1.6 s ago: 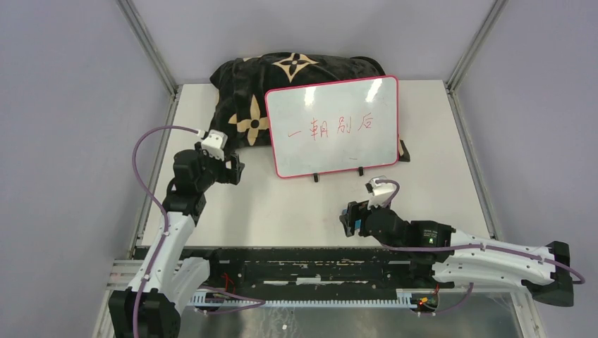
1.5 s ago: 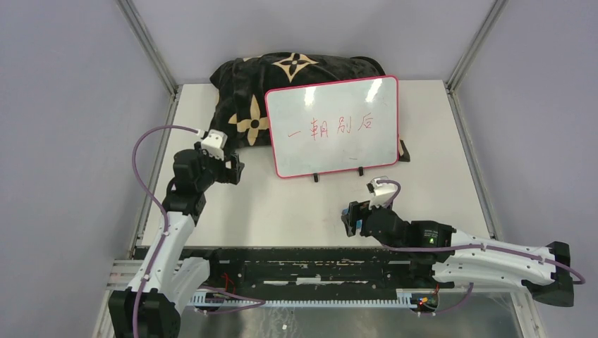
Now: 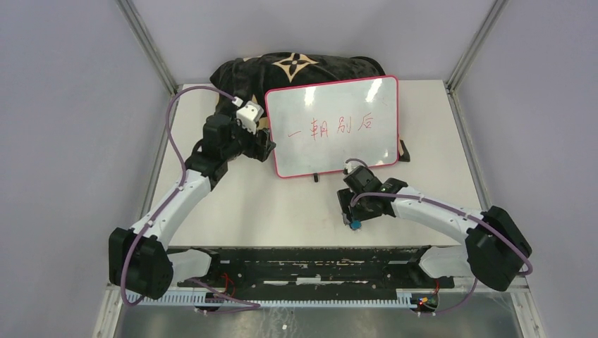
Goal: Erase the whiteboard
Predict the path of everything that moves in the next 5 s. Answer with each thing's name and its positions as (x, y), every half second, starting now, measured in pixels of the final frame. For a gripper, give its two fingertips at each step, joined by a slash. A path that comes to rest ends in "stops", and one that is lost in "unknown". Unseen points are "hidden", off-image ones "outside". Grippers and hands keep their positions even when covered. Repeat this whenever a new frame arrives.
blue eraser: (351, 219) (353, 219) (354, 218) (355, 217) (356, 209) (357, 205) (357, 205) (356, 205) (356, 203) (359, 200) (358, 183)
robot's left gripper: (257, 133)/(275, 143) (260, 135)/(277, 145) (260, 138)/(277, 148) (260, 139)/(277, 149) (252, 136)/(271, 145) (257, 105)/(272, 114) (261, 91)/(270, 100) (262, 92)/(269, 100) (264, 93)/(270, 100) (271, 95)/(276, 100) (273, 90)/(277, 95)
robot's right gripper: (345, 221)/(362, 216) (343, 225)/(357, 221) (345, 220)/(358, 216) (351, 217)/(356, 215) (356, 206)/(356, 206) (357, 204)/(357, 204) (357, 205)/(357, 205) (356, 204)/(356, 204) (356, 203)/(356, 203) (360, 200)/(360, 200) (362, 182)/(362, 182)

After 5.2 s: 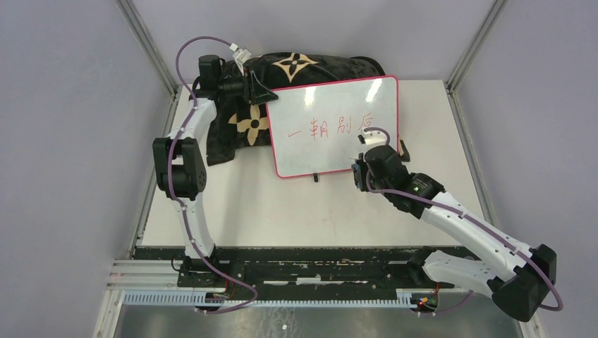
blue eraser: (358, 176) hidden hidden hidden hidden hidden hidden hidden hidden hidden (329, 123)
robot's right gripper: (359, 174)/(359, 174) (359, 166)/(359, 166) (360, 153)/(360, 153) (369, 129)/(369, 129) (381, 114)/(381, 114) (374, 109)/(374, 109) (347, 109)/(347, 109) (322, 119)/(322, 119) (368, 108)/(368, 108) (362, 111)/(362, 111) (331, 122)/(331, 122)

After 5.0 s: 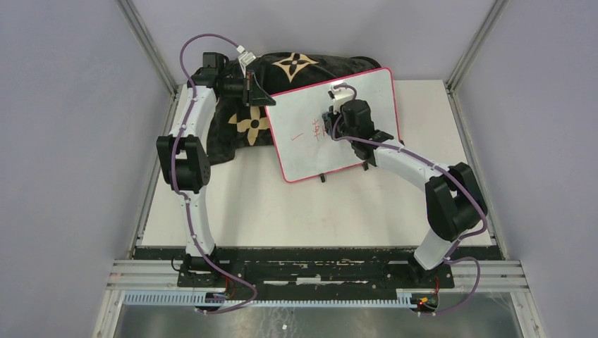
blue eraser: (329, 123) (370, 113) (367, 116) (368, 114) (369, 113) (384, 112) (366, 104) (360, 104) (372, 113) (348, 122) (332, 126)
robot's right gripper: (331, 122)/(331, 122) (372, 111)/(372, 111) (368, 114)/(368, 114) (331, 126)/(331, 126) (369, 113)/(369, 113) (385, 112)/(385, 112) (369, 105)/(369, 105) (360, 101)/(360, 101) (376, 115)/(376, 115) (348, 122)/(348, 122) (333, 125)/(333, 125)

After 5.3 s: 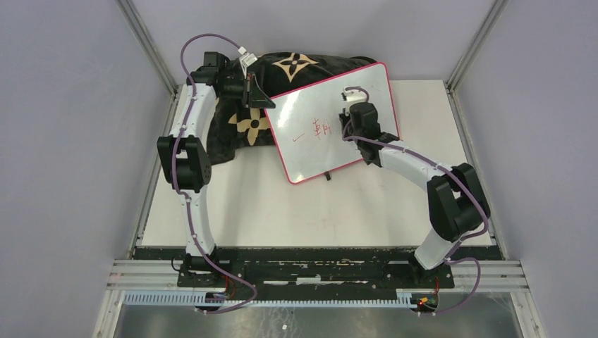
robot's right gripper: (347, 125)/(347, 125) (357, 128)/(357, 128) (308, 135)/(308, 135) (314, 129)/(314, 129) (343, 114)/(343, 114) (312, 133)/(312, 133) (346, 120)/(346, 120) (325, 127)/(325, 127) (309, 131)/(309, 131) (348, 107)/(348, 107) (334, 130)/(334, 130)

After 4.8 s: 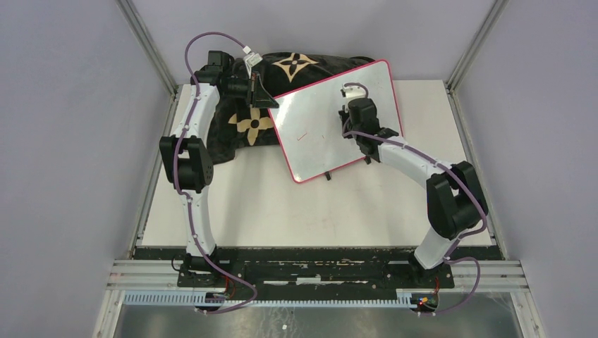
robot's right gripper: (346, 123)/(346, 123) (314, 140)/(314, 140) (337, 136)/(337, 136) (328, 137)/(328, 137) (295, 140)/(295, 140) (324, 128)/(324, 128) (330, 130)/(330, 130) (291, 144)/(291, 144) (316, 137)/(316, 137) (354, 134)/(354, 134) (357, 137)/(357, 137)

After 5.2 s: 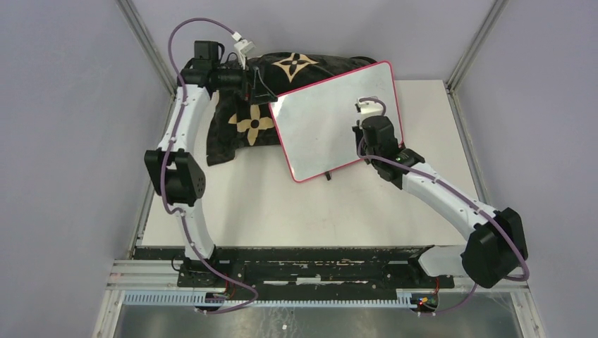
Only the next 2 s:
blue eraser: hidden (376, 168) (376, 200) (366, 210) (366, 210)
robot's left gripper: (267, 88)/(276, 97) (226, 117)/(246, 124) (222, 170)/(243, 176) stops
robot's right gripper: (362, 137)/(362, 137) (376, 166)/(376, 166) (379, 202)/(379, 201) (362, 206)/(377, 206) (366, 194)/(383, 194)

